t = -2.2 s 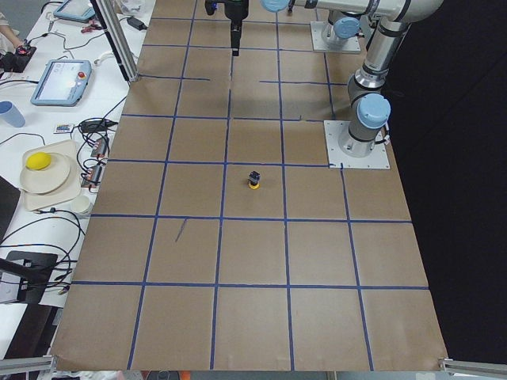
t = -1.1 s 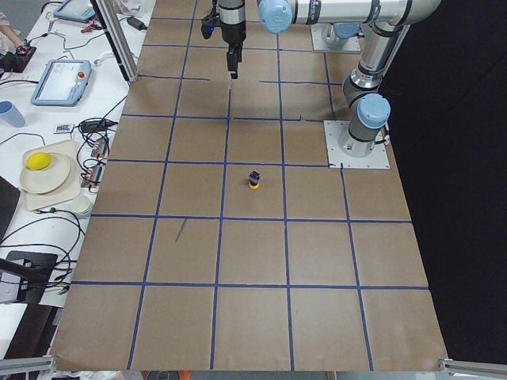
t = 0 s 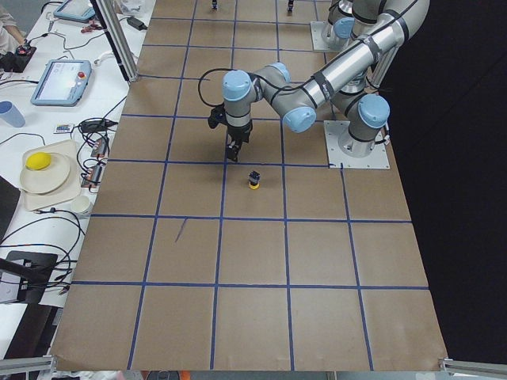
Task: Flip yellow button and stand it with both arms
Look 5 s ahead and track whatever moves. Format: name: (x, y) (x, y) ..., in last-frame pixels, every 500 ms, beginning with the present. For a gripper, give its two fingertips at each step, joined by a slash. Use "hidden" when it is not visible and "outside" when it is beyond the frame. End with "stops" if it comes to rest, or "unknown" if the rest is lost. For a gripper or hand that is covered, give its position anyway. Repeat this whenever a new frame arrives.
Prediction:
yellow button with black body: (254, 180) (254, 180) (254, 180) (254, 180) (254, 180) (254, 175) (257, 161) hidden hidden hidden hidden
robot's left gripper: (237, 160)/(247, 142) (237, 177)/(249, 160) (245, 183)/(258, 167) (247, 185)/(259, 170) (252, 184)/(259, 175) (254, 180)/(259, 174) (261, 146)/(264, 139) (257, 90)/(259, 82) (257, 36)/(258, 27) outside outside

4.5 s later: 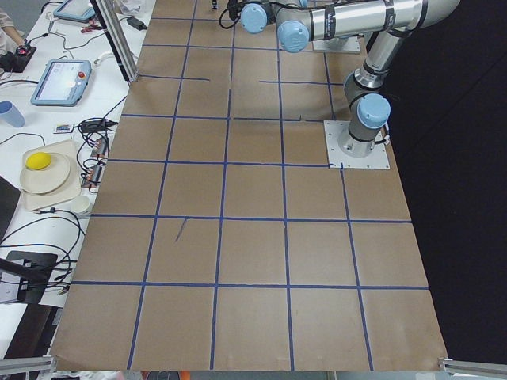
robot's left gripper: outside outside outside outside outside outside outside outside outside (253, 26)/(256, 1) (247, 54)/(250, 32)

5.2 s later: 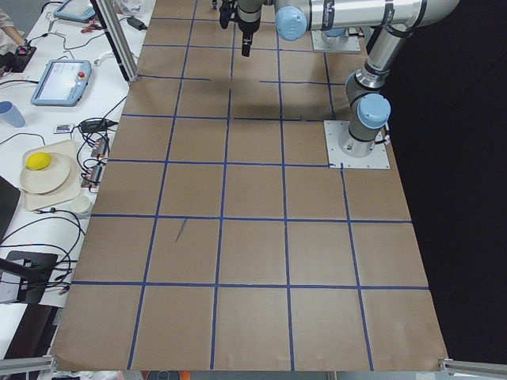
robot's left gripper: (244, 59)/(247, 39) (238, 62)/(239, 47) (240, 63)/(242, 48) (243, 66)/(247, 50) (245, 66)/(248, 49) (247, 67)/(248, 50) (247, 68)/(248, 51) (248, 71)/(249, 55) (248, 70)/(249, 54) (246, 66)/(247, 50) (243, 64)/(244, 48)
robot's right gripper: outside outside outside outside (241, 1)/outside (243, 5)/(242, 0) (244, 6)/(243, 1) (246, 7)/outside (248, 4)/outside outside outside

